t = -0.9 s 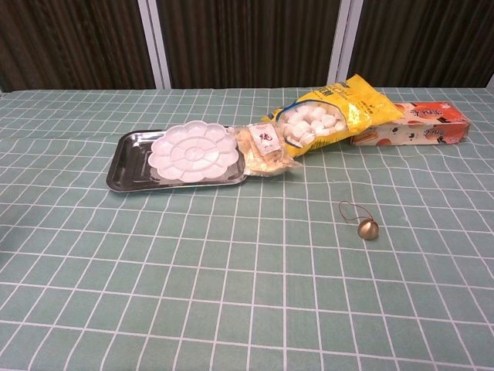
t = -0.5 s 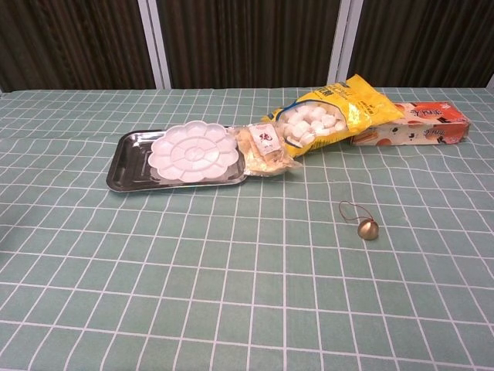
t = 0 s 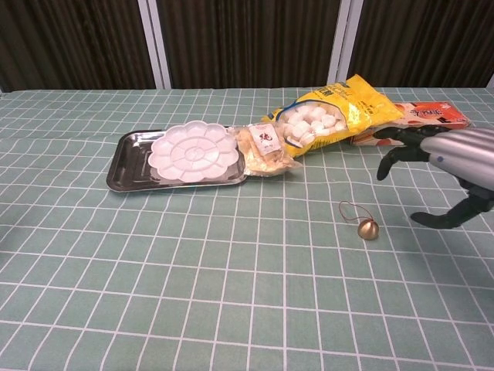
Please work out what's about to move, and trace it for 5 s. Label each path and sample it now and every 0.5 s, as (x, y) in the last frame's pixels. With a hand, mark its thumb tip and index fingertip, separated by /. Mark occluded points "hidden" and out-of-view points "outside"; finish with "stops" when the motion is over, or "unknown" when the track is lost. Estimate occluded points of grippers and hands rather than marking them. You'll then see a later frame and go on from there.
small brass bell with red cord: (368, 229) (368, 229) (368, 229) (368, 231) (368, 230) (365, 215) (375, 193) (367, 189) (377, 203) (356, 223) (356, 234)
five-fingered robot hand: (411, 216)/(380, 179) (372, 221)/(363, 209) (374, 222)/(368, 214) (371, 224)/(368, 220) (370, 222)/(367, 219) (366, 207)/(363, 204) (374, 185)/(372, 181) (370, 181)/(368, 175) (377, 195)/(374, 191) (357, 214)/(355, 211) (357, 228)/(355, 224)

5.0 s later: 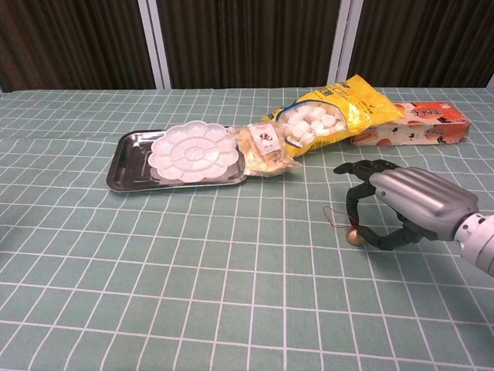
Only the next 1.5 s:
five-fingered robot hand: (357, 228)/(355, 224) (401, 214)/(378, 171) (428, 205)/(391, 139) outside

